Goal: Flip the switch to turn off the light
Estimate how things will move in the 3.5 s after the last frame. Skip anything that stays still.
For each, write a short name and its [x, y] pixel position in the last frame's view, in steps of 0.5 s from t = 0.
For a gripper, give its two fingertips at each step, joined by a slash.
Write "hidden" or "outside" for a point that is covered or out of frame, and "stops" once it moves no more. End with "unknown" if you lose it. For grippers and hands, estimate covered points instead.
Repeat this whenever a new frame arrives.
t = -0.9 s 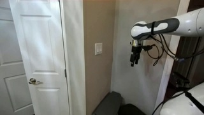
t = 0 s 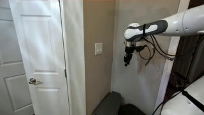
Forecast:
black robot gripper: [126, 66]/[128, 64] [119, 62]/[121, 60] [112, 57]/[114, 57] [106, 54]/[107, 53] [102, 53]/[103, 52] [102, 53]/[103, 52] [104, 55]/[105, 55] [107, 58]/[108, 57]

